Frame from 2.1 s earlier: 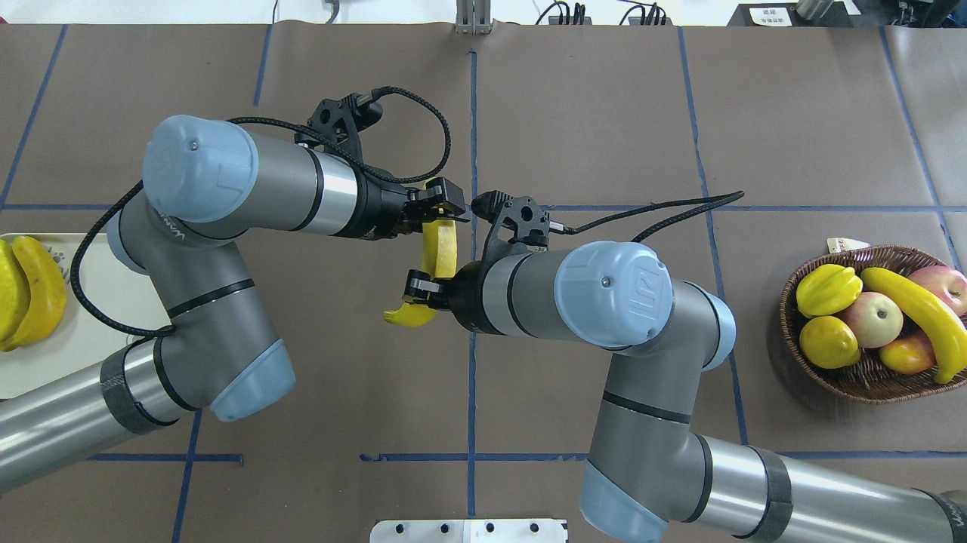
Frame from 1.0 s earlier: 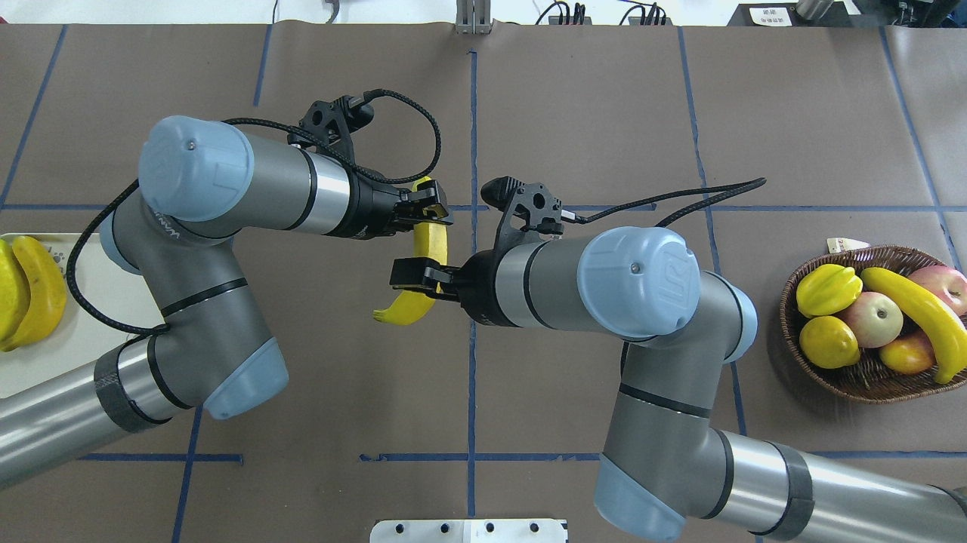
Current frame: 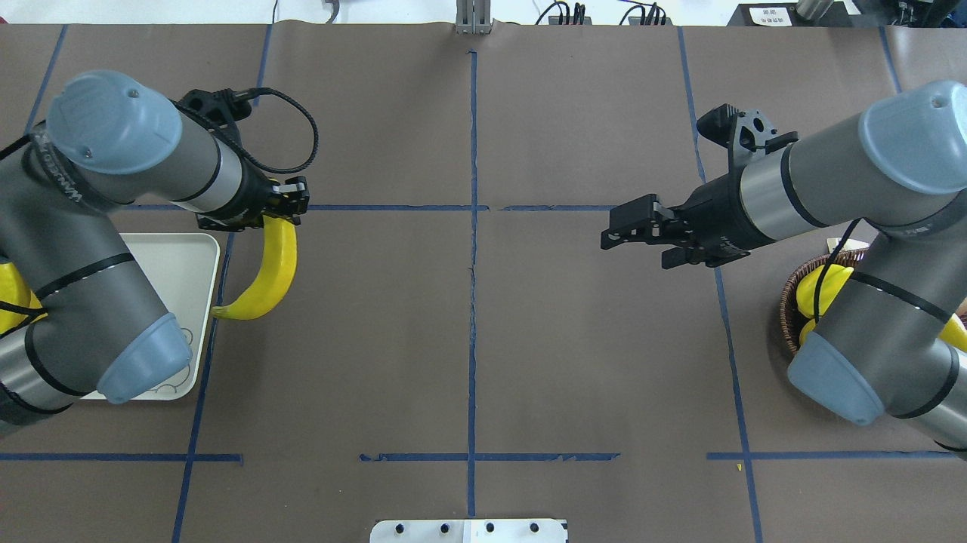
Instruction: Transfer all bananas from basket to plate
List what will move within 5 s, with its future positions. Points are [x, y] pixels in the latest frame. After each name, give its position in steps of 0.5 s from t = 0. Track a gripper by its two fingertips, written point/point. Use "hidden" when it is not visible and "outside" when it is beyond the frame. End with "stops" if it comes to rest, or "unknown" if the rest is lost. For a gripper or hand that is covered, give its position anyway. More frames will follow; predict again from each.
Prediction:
yellow banana: [272, 267] [189, 269] [124, 285] [83, 294] [74, 294] stops
robot's left gripper: [279, 224]/[300, 218] [146, 227]/[169, 220] [79, 244]/[100, 233] [64, 262]/[81, 250] [45, 259]/[67, 245] [4, 237]/[55, 205] [70, 213]/[120, 185] [133, 231]/[182, 209] [150, 236]/[198, 215] [155, 238]/[203, 217] [156, 240]/[205, 220]
robot's right gripper: [597, 242]/[652, 261] [713, 242]/[773, 243] [824, 251]/[884, 238] [833, 253]/[894, 238] [833, 252]/[894, 237] [850, 264]/[911, 248] [916, 310]/outside [948, 327]/outside [948, 340]/outside [930, 358]/outside [922, 366]/[959, 347]

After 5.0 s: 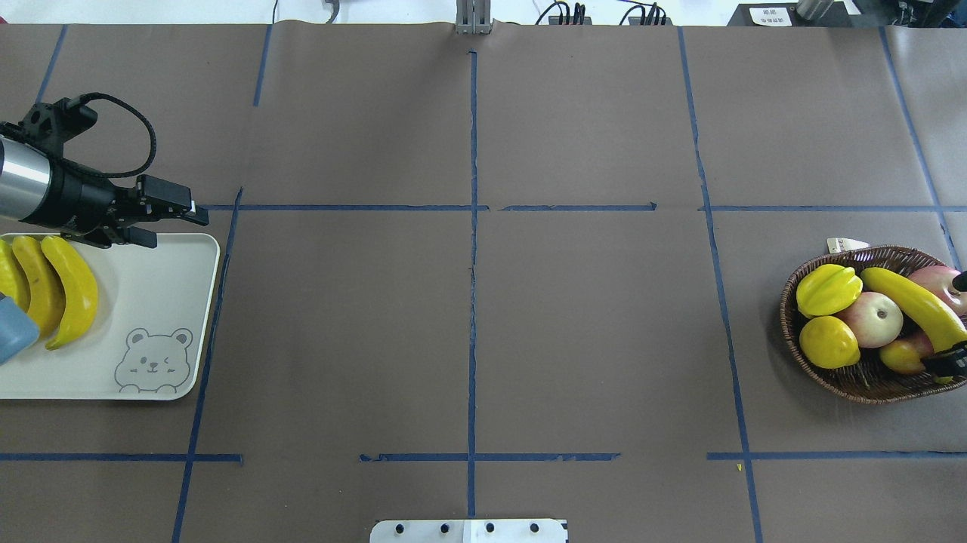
yellow banana: [928, 315] [926, 313] [932, 295] [944, 263] [896, 210] [780, 208] [650, 218] [557, 258] [513, 280] [482, 285] [474, 285]
robot's left gripper: [156, 241]/[205, 220] [157, 242]/[205, 221] [157, 241]/[206, 221] [163, 240]/[211, 220] [203, 226]/[251, 206] [246, 227]/[293, 203] [295, 228]/[343, 198] [333, 238]/[382, 207] [384, 257]/[432, 222] [434, 260]/[483, 223] [442, 262]/[485, 229]
robot's right gripper: [922, 366]/[959, 348] [922, 364]/[947, 351] [927, 352]/[948, 341] [943, 312]/[965, 302] [874, 258]/[895, 251] [731, 245]/[752, 244] [594, 271]/[616, 272] [527, 308]/[549, 309] [480, 333]/[502, 334] [445, 330]/[468, 330] [440, 328]/[464, 329]

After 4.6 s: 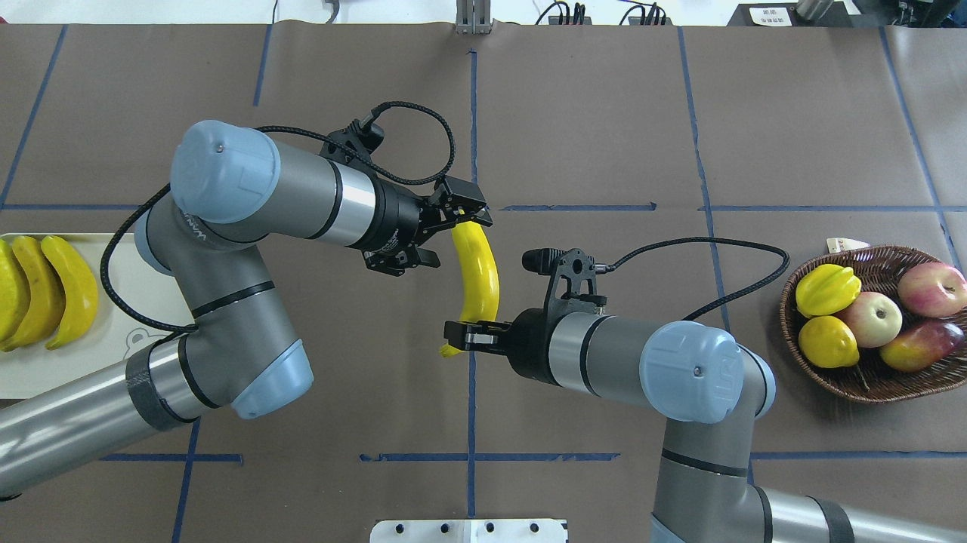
yellow banana: [476, 285] [474, 285] [472, 285] [471, 285] [463, 284] [391, 273] [280, 282] [173, 284] [120, 279] stops
robot's left gripper: [438, 259]/[485, 222] [444, 263]/[486, 231] [452, 263]/[486, 237] [461, 262]/[488, 242] [455, 257]/[473, 242] [389, 248]/[407, 233] [269, 247]/[291, 235] [128, 255]/[151, 241] [93, 244]/[111, 229] [68, 256]/[96, 236] [17, 245]/[76, 213]
robot's right gripper: [443, 329]/[466, 330] [440, 327]/[463, 329] [439, 328]/[462, 329] [438, 328]/[462, 329] [432, 327]/[483, 330] [519, 315]/[573, 320] [678, 285]/[733, 283] [850, 276]/[902, 259] [965, 275]/outside outside outside

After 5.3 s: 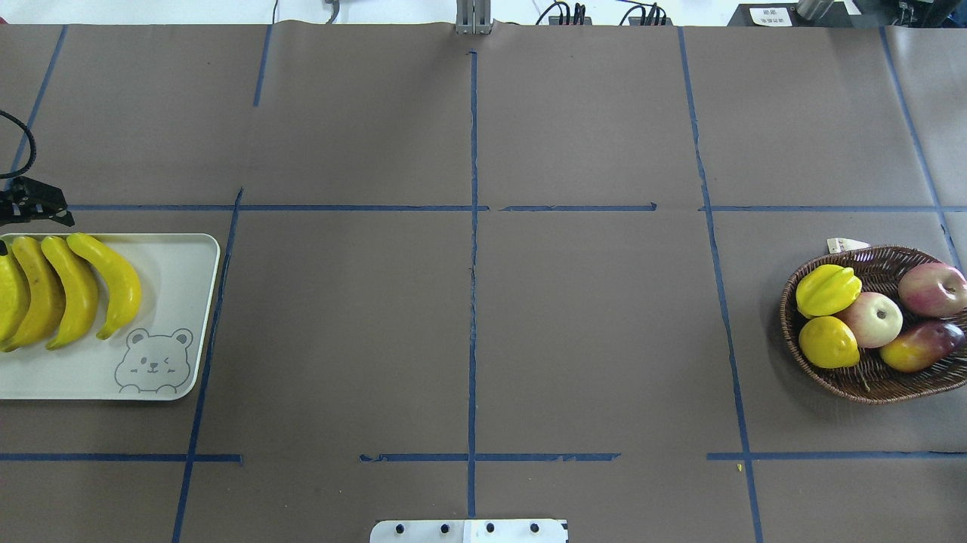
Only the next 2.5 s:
robot's left gripper: outside/[38, 230] outside outside outside outside outside

